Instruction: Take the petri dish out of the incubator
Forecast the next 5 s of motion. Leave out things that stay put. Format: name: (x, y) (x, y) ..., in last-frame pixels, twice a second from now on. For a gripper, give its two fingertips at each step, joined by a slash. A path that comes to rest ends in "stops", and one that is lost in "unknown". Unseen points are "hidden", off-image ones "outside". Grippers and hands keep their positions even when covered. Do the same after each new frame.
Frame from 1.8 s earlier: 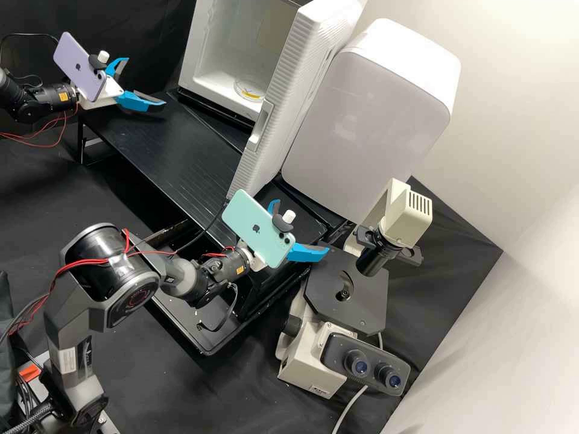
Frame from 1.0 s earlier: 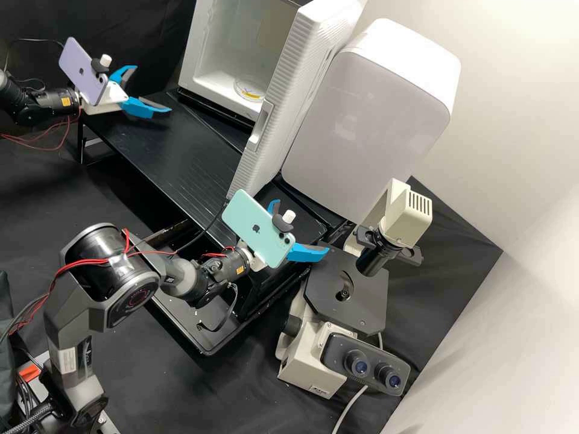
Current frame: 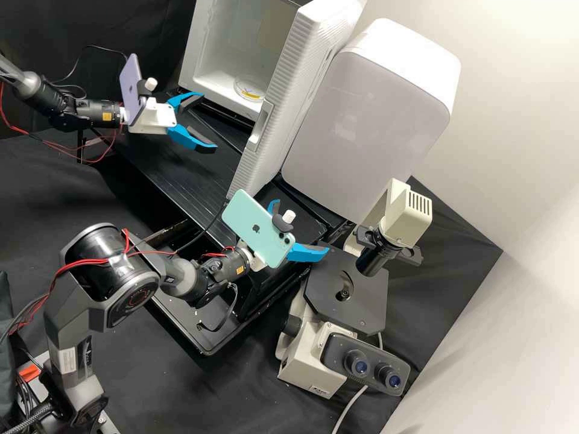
left gripper: (204, 94)/(217, 146) (219, 82)/(237, 130) (233, 75)/(253, 117) (239, 82)/(257, 117) (233, 77)/(256, 111) (229, 71)/(256, 103) (228, 67)/(257, 100) (227, 63)/(258, 96) (225, 61)/(257, 94) (227, 60)/(258, 94) (232, 60)/(262, 96)

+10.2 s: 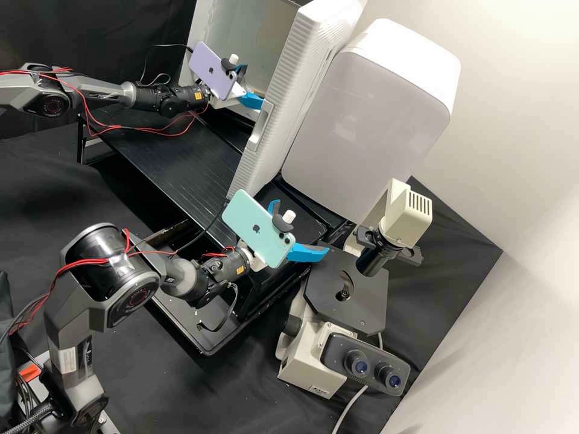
left gripper: (248, 65)/(276, 104) (248, 65)/(276, 104) (248, 65)/(276, 104) (248, 65)/(276, 104) (252, 67)/(275, 102) (256, 70)/(274, 99) (255, 71)/(272, 101) (253, 72)/(271, 102) (251, 76)/(268, 105) (251, 77)/(266, 107) (248, 79)/(263, 110)

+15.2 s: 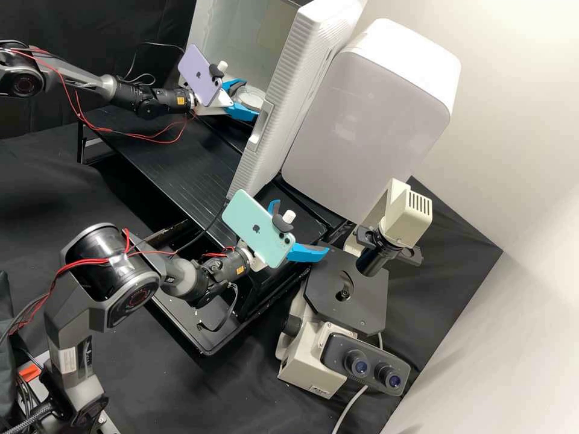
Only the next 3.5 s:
clear petri dish: (250, 99) (239, 107) (218, 133) (198, 153) (191, 160) (190, 162) stops
left gripper: (246, 82)/(261, 115) (234, 89)/(250, 124) (218, 112)/(229, 151) (201, 132)/(208, 172) (195, 139)/(201, 179) (194, 142)/(201, 181) (193, 132)/(202, 179) (192, 120)/(203, 177)

